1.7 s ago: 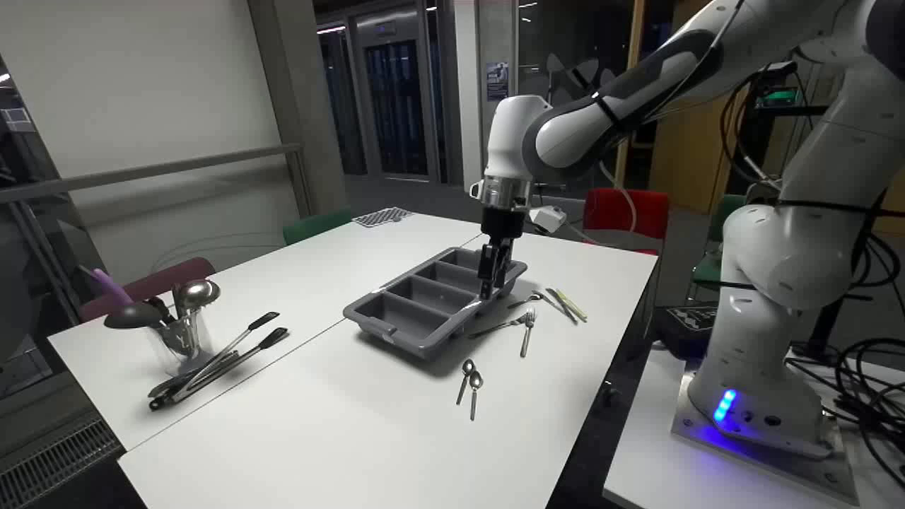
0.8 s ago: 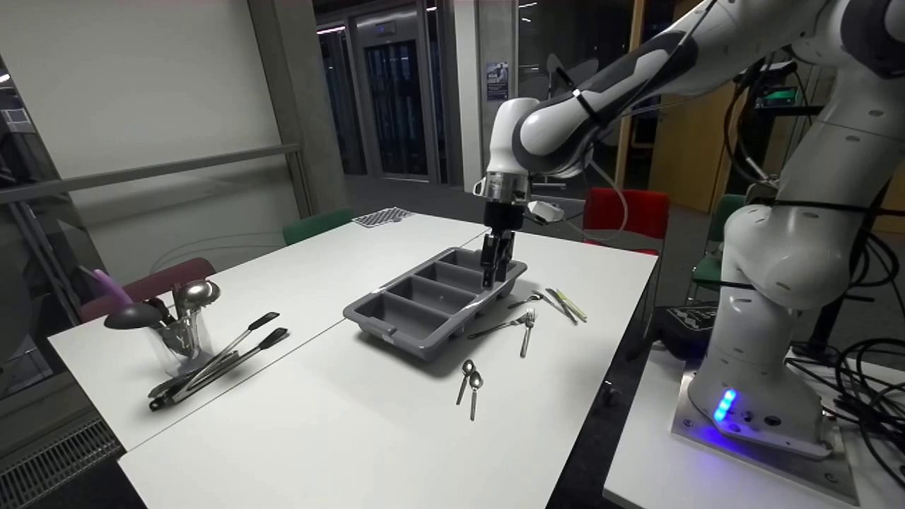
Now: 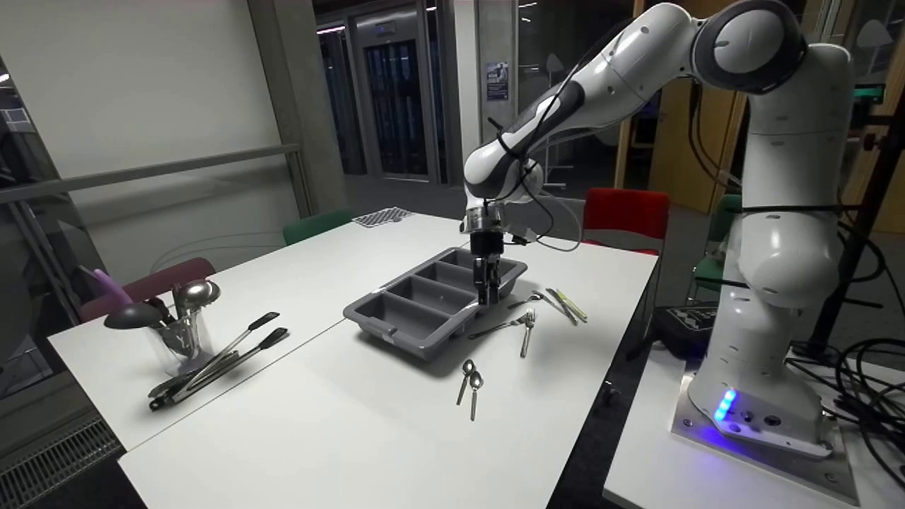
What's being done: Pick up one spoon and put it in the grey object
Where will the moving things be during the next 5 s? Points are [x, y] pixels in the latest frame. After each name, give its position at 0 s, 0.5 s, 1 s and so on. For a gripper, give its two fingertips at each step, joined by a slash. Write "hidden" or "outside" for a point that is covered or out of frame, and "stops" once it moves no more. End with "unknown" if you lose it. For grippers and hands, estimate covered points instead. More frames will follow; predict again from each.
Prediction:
gripper: [494, 304]/[485, 308] [486, 308]/[473, 311] [482, 310]/[467, 313] [476, 329]/[453, 331] [474, 368]/[441, 368] [494, 391]/[455, 388] [501, 387]/[463, 388] [506, 393]/[467, 391] [512, 394]/[473, 390] [519, 382]/[481, 379] [509, 368]/[470, 365]

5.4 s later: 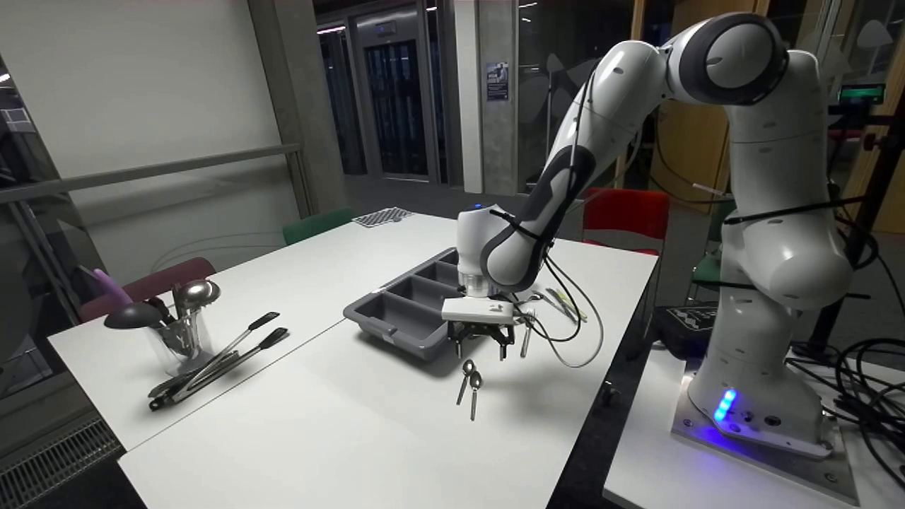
small metal spoon: [475, 393] [475, 393] [475, 393] [475, 393] [475, 393] [475, 393] [475, 393] [475, 393] [478, 394] [487, 394] [494, 394]
gripper: [500, 358]/[462, 355] [498, 361]/[462, 359] [494, 369]/[458, 369] [494, 377]/[458, 377] [492, 385]/[462, 386] [492, 388]/[464, 387] [493, 389]/[467, 388] [491, 390]/[467, 388] [494, 390]/[470, 387] [496, 390]/[484, 388] [496, 388]/[493, 388]

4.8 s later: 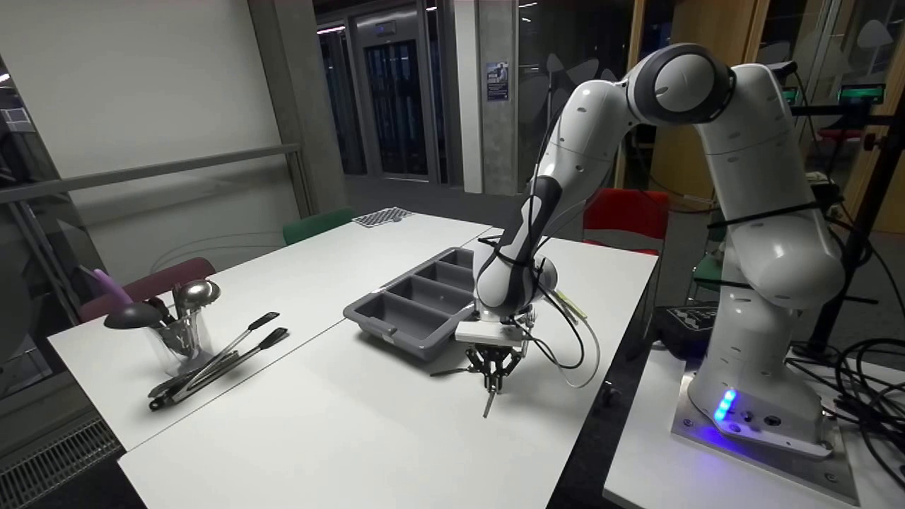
small metal spoon: [492, 394] [496, 393] [499, 389] [495, 357] [491, 318] [503, 293] [491, 288] [476, 286] [467, 276] [461, 262] [443, 247]
gripper: [498, 389]/[489, 388] [498, 389]/[495, 388] [501, 382]/[498, 382] [497, 353]/[495, 353] [488, 314]/[485, 314] [505, 293]/[502, 294] [491, 286]/[489, 288] [474, 288]/[472, 290] [475, 289]/[473, 291] [469, 264]/[467, 266] [448, 249]/[446, 251]

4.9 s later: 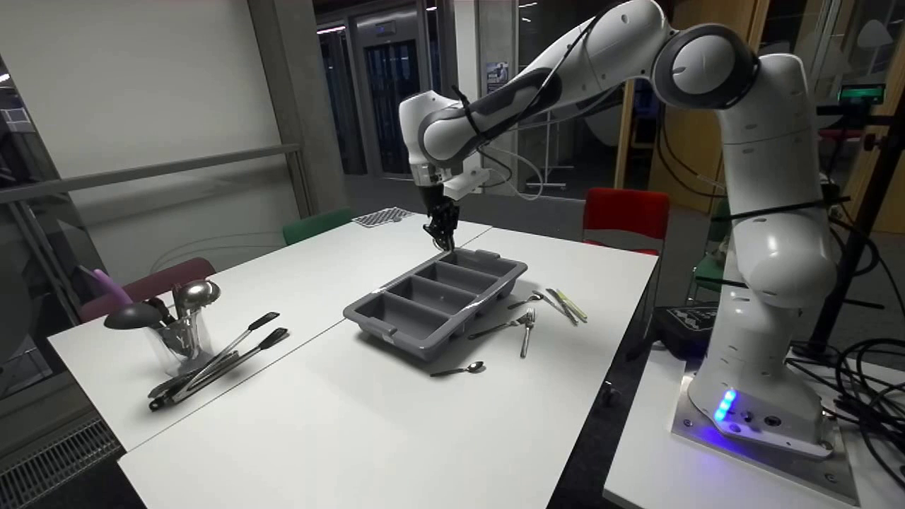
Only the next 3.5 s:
small metal spoon: [445, 246] [427, 253] [407, 269] [389, 286] [392, 291] [393, 294] hidden hidden
gripper: [450, 249]/[449, 251] [433, 255]/[431, 256] [404, 264]/[403, 265] [396, 286]/[394, 288] [398, 292]/[397, 293] [399, 290]/[392, 296] [401, 271]/[383, 286] [391, 268]/[366, 285]

